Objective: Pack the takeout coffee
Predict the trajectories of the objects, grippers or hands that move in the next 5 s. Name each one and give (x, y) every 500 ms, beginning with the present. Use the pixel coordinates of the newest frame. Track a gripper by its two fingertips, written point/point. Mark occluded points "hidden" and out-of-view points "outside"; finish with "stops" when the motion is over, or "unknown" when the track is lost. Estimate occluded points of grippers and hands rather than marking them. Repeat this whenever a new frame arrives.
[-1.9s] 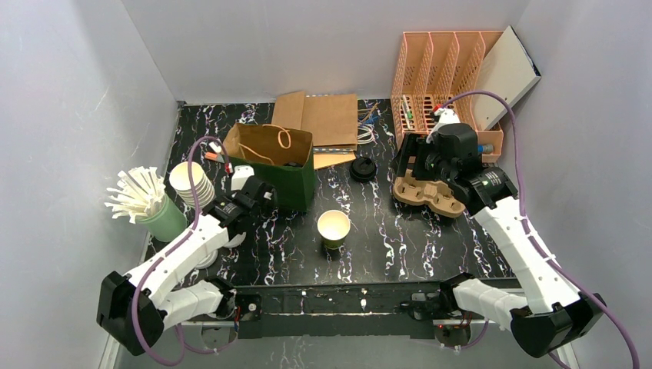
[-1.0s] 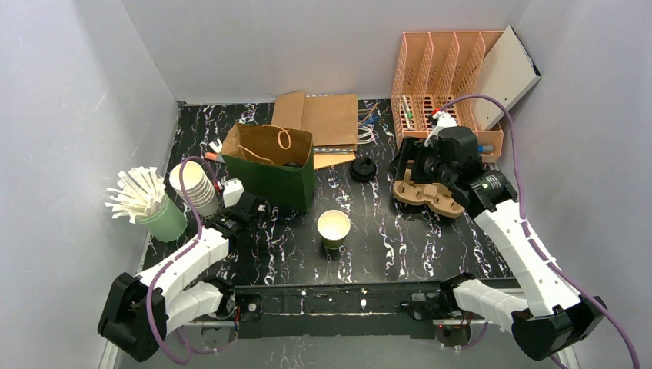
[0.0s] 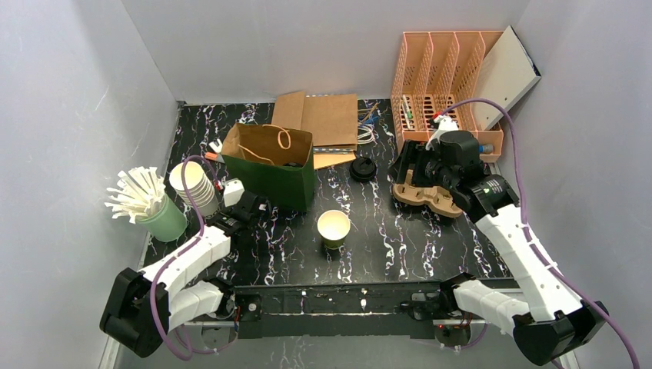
white cup lid: hidden (234, 232) (247, 227) (280, 219) (310, 190) (334, 180) (339, 175) stops
left gripper: (251, 226)/(242, 233) (253, 219)/(247, 224) (258, 216)/(254, 221) (287, 210)/(284, 214) (310, 182)/(308, 185) (333, 175)/(331, 178) (338, 169)/(336, 172) (338, 168)/(336, 171) (337, 167)/(335, 170) (334, 168)/(332, 173) (330, 170)/(328, 176)
right gripper: (392, 168)/(398, 183) (391, 170)/(398, 185) (385, 175)/(396, 188) (368, 186)/(384, 196) (357, 194)/(361, 199) (341, 184)/(343, 188) (339, 172)/(341, 176) stops

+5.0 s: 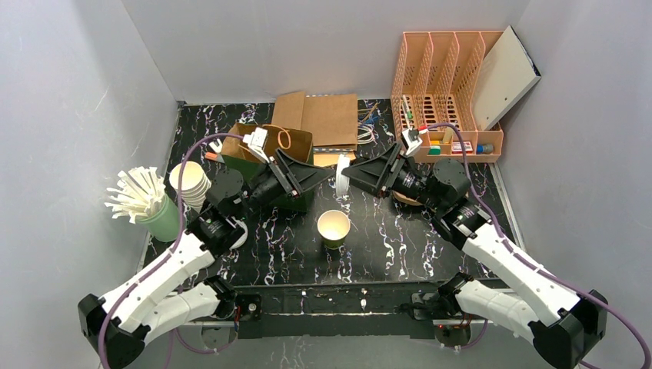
white cup lid: (342, 175) (342, 194) (341, 213) (336, 224) stops
left gripper: (330, 170)/(328, 176) (322, 184)/(317, 193) (313, 198)/(305, 210) (306, 208)/(297, 222) (305, 216)/(295, 229) (308, 218)/(298, 230) (311, 220)/(301, 231) (313, 222)/(303, 232) (315, 221)/(307, 229) stops
right gripper: (342, 170)/(344, 174) (339, 192)/(346, 195) (336, 214)/(347, 216) (329, 230)/(339, 231) (329, 235)/(337, 232) (328, 235)/(337, 232) (327, 236)/(337, 231) (326, 236)/(337, 230) (339, 221)/(349, 223) (345, 213)/(352, 217) (344, 214)/(351, 218)

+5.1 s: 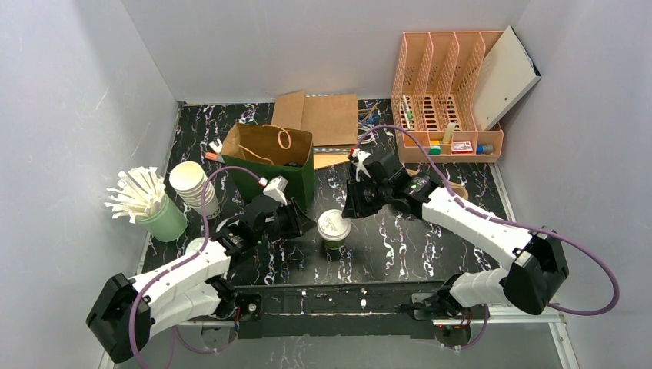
right gripper: (343, 215)/(350, 218) (344, 218)/(351, 220) (344, 219)/(351, 221) (344, 220)/(351, 221) (344, 221)/(351, 222) (344, 221)/(351, 222) (344, 221)/(351, 222) (342, 222)/(350, 223) (340, 225)/(349, 226) (337, 229)/(346, 229) (334, 233)/(344, 233)

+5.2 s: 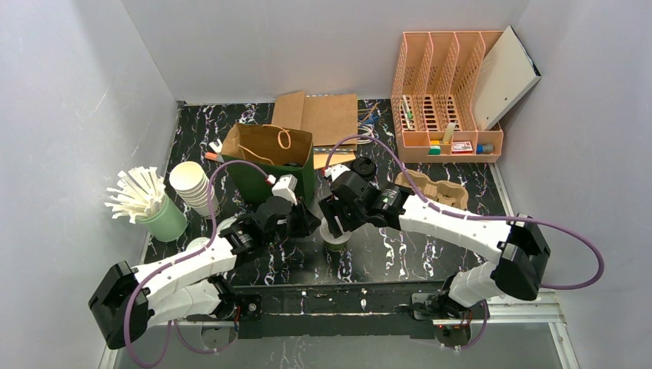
left gripper: (321, 221)/(316, 227) (320, 227)/(314, 233) (319, 233)/(312, 238) (319, 238)/(312, 243) (326, 242)/(321, 247) (331, 244)/(326, 249) (332, 244)/(327, 249) (333, 243)/(328, 248) (327, 254)/(322, 261) (323, 250)/(318, 257) (327, 241)/(322, 246)
right gripper: (333, 235)/(342, 234) (333, 239)/(344, 241) (333, 243)/(347, 247) (333, 244)/(348, 249) (332, 233)/(348, 236) (331, 228)/(348, 229) (333, 232)/(350, 233) (336, 235)/(354, 236) (339, 239)/(356, 239) (340, 237)/(357, 237) (340, 226)/(355, 228)

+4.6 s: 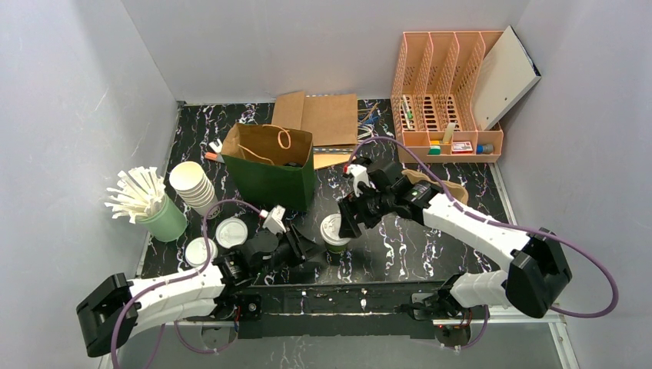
left gripper: (322, 248)/(317, 254) (329, 239)/(324, 244) (327, 232)/(323, 236) (328, 230)/(324, 234) (328, 230)/(324, 234) (329, 229)/(325, 233) (330, 228)/(326, 232) (332, 227)/(328, 231) (333, 227)/(329, 231) (334, 226)/(330, 230) (336, 222)/(331, 228)
right gripper: (340, 235)/(357, 236) (339, 222)/(355, 225) (340, 219)/(354, 222) (340, 218)/(356, 221) (340, 218)/(356, 221) (340, 217)/(356, 221) (341, 216)/(356, 220) (341, 217)/(356, 221) (341, 216)/(356, 221) (341, 215)/(356, 219) (343, 221)/(356, 225)

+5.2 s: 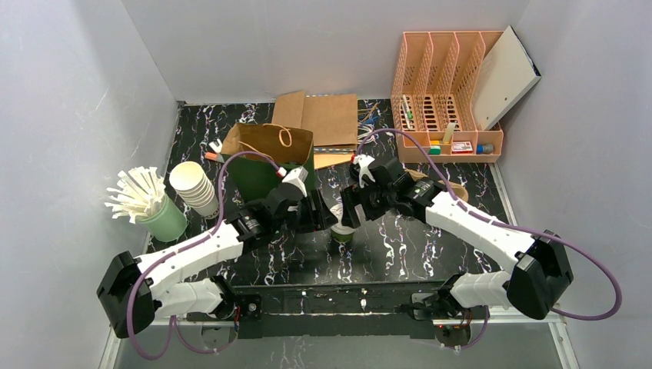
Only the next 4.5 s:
left gripper: (337, 219)/(331, 226) (322, 218)/(316, 225) (318, 222)/(312, 228) (319, 224)/(313, 229) (320, 226)/(314, 231) (321, 228)/(314, 233) (323, 223)/(318, 228) (325, 216)/(320, 223) stops
right gripper: (343, 224)/(357, 227) (342, 218)/(357, 223) (337, 227)/(349, 227) (336, 227)/(349, 228) (332, 226)/(346, 227) (329, 225)/(342, 227) stops

